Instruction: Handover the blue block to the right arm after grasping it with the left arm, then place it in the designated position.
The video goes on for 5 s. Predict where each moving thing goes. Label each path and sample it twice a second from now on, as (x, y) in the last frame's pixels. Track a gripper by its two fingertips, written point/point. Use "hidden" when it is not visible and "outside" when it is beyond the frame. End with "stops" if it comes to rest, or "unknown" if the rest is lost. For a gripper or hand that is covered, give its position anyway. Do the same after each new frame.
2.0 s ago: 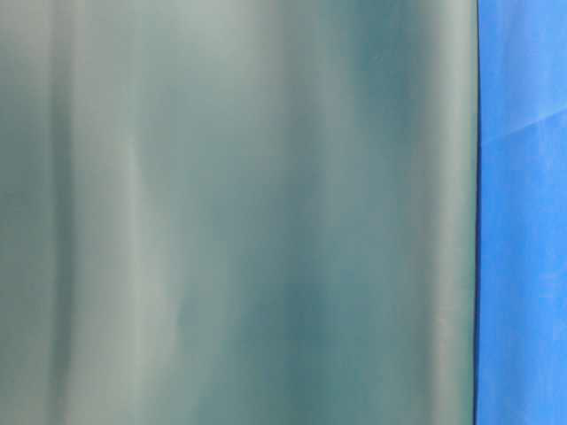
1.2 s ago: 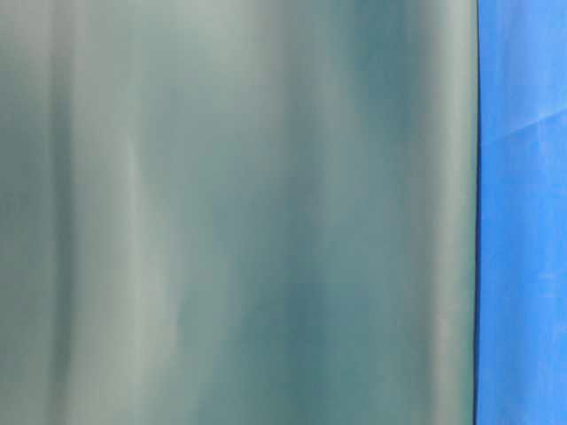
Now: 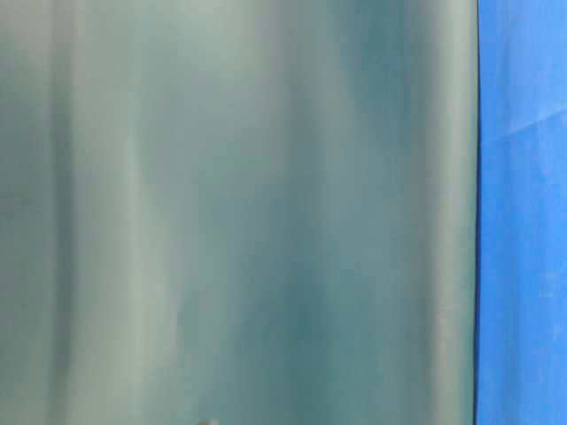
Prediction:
left gripper: (201, 423)/(213, 421) (215, 236)/(241, 225) (234, 84)/(256, 104) (310, 89)/(324, 113) (436, 123)/(422, 147) (447, 129)/(430, 154) (452, 132)/(433, 157) (461, 130)/(440, 155) (525, 124)/(495, 151) outside outside

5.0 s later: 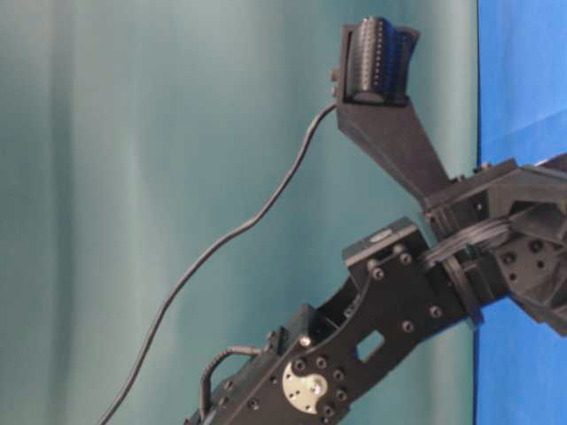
blue block: hidden hidden hidden hidden hidden (340, 218) (322, 217) (314, 218) (296, 219) (224, 259) (193, 285)
left gripper: outside outside outside outside outside (379, 208)/(369, 223) (361, 207)/(352, 222) (351, 206)/(343, 222) (329, 204)/(324, 221) (243, 240)/(256, 244) (203, 264)/(226, 258)

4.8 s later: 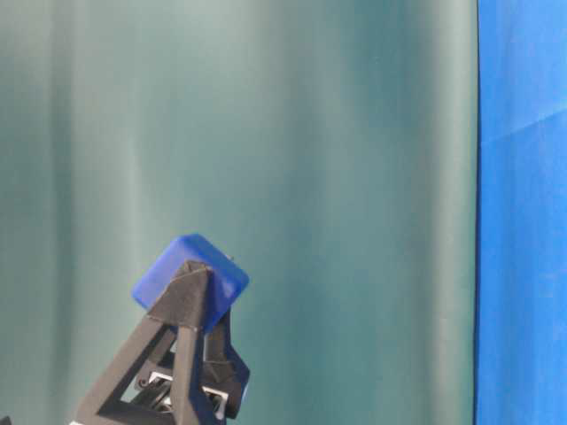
right gripper: outside outside outside outside outside outside outside outside outside (121, 102)/(229, 73) (128, 243)/(243, 214)

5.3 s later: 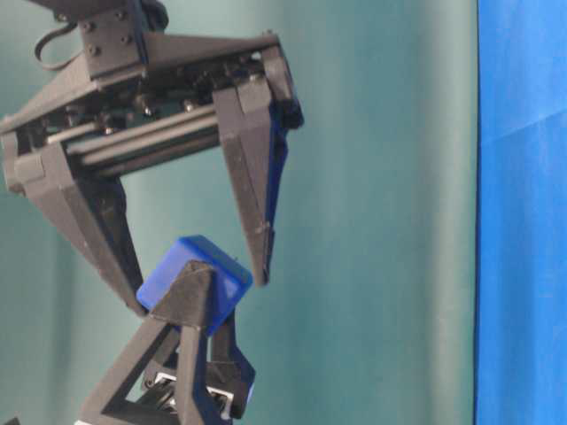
blue block: (195, 285) (197, 287) (196, 287) (199, 287) (201, 276) (185, 192) (170, 93) (170, 88) (158, 73) (155, 61) (170, 57)
left gripper: (204, 263)/(226, 259) (206, 264)/(229, 259) (207, 264)/(229, 259) (206, 265)/(231, 258) (200, 268)/(233, 257) (200, 286)/(231, 271) (198, 318)/(229, 298) stops
right gripper: (144, 314)/(261, 284) (149, 324)/(264, 296) (152, 325)/(259, 299) (155, 324)/(262, 298) (158, 312)/(264, 284) (151, 235)/(247, 200) (138, 141)/(229, 104) (146, 134)/(219, 95) (143, 102)/(176, 83) (147, 79)/(153, 74) (160, 76)/(173, 70)

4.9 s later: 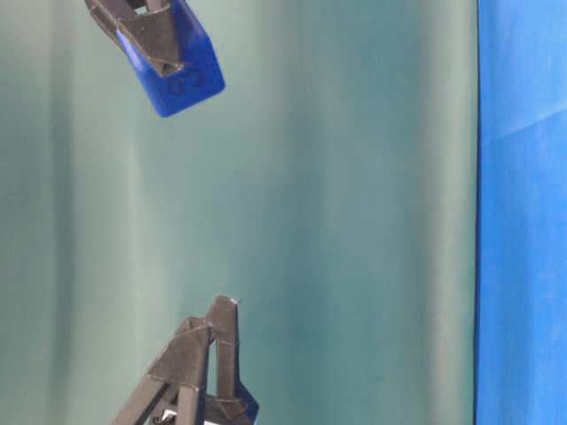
blue block: (170, 57) (172, 57) (172, 57) (181, 54) (246, 11) (267, 1) (267, 1) (272, 2) (334, 21) (526, 97) hidden
right gripper: (159, 76)/(173, 70) (161, 76)/(175, 70) (161, 76)/(175, 70) (169, 73)/(184, 68) (233, 38)/(261, 16) (252, 25)/(282, 1) (252, 25)/(282, 1) (257, 26)/(288, 2) (316, 46)/(356, 22) (502, 113)/(563, 89) outside

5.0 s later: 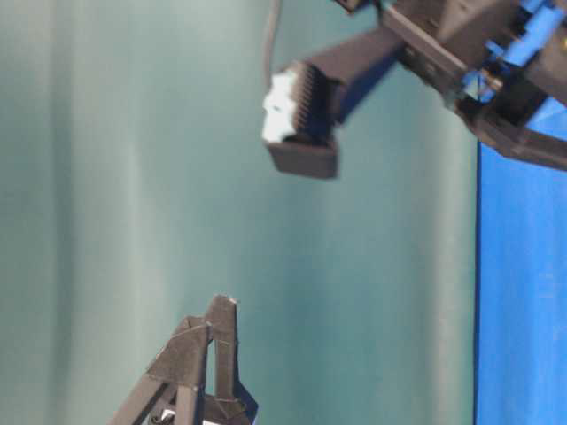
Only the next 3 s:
right gripper: outside outside outside outside (445, 170)/(477, 147) (300, 118)/(312, 95) (249, 93)/(251, 63)

